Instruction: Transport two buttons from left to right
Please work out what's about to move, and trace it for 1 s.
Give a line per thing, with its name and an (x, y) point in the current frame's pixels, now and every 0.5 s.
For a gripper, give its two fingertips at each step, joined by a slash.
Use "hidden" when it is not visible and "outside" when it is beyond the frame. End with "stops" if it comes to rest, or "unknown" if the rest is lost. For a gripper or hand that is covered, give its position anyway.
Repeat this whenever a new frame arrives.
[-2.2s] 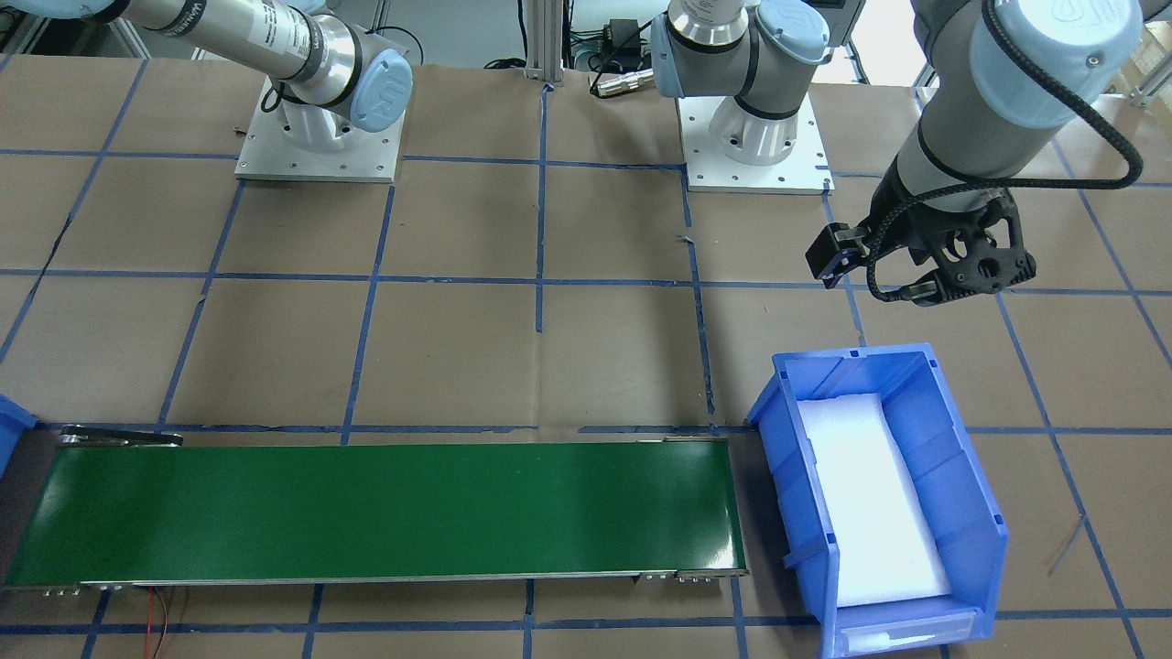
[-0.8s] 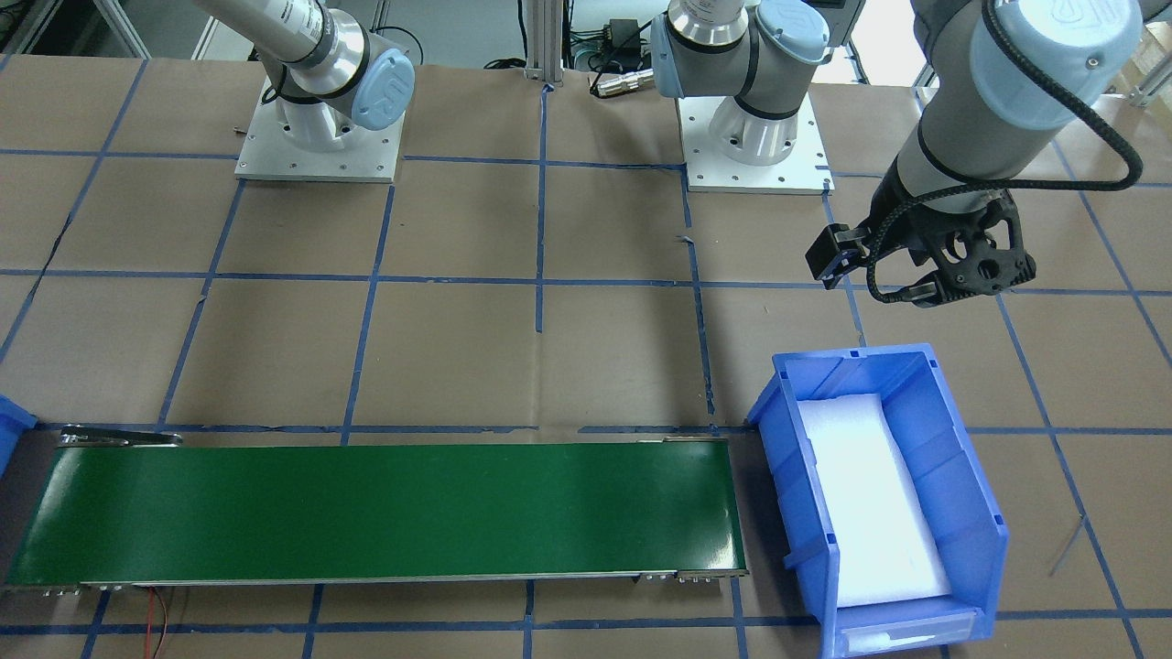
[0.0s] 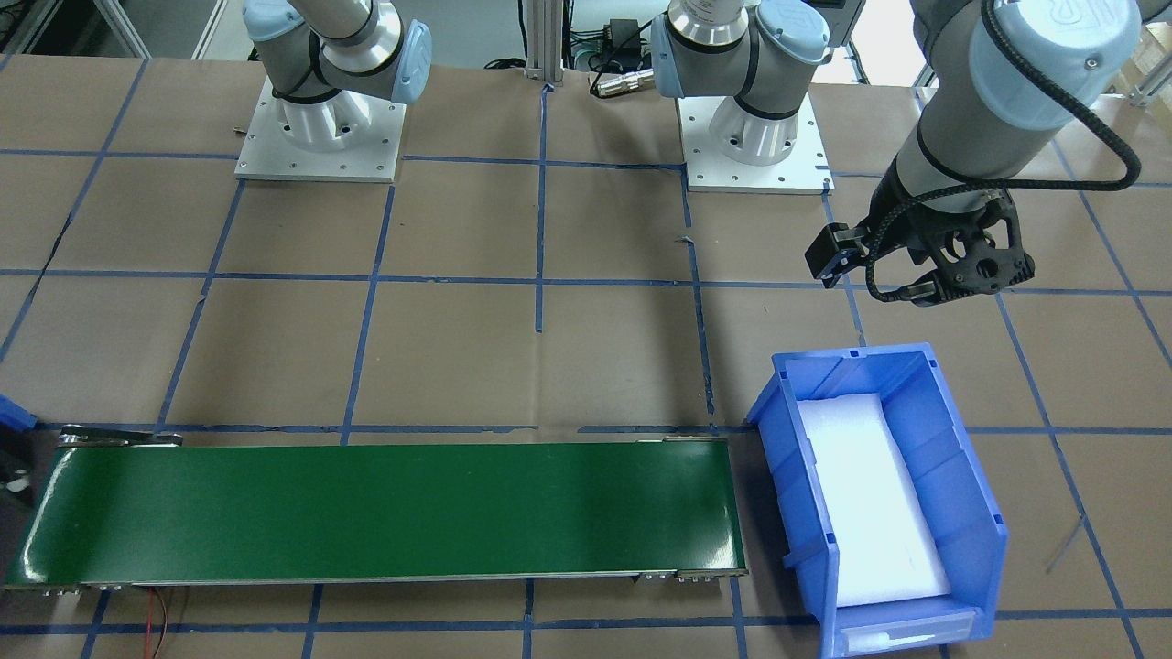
robot's left gripper: (908, 259)/(827, 280) (907, 259)/(827, 280) (871, 278)/(789, 294)
robot's right gripper: (119, 506)/outside (320, 418)/(209, 444) (342, 290)/(241, 299)

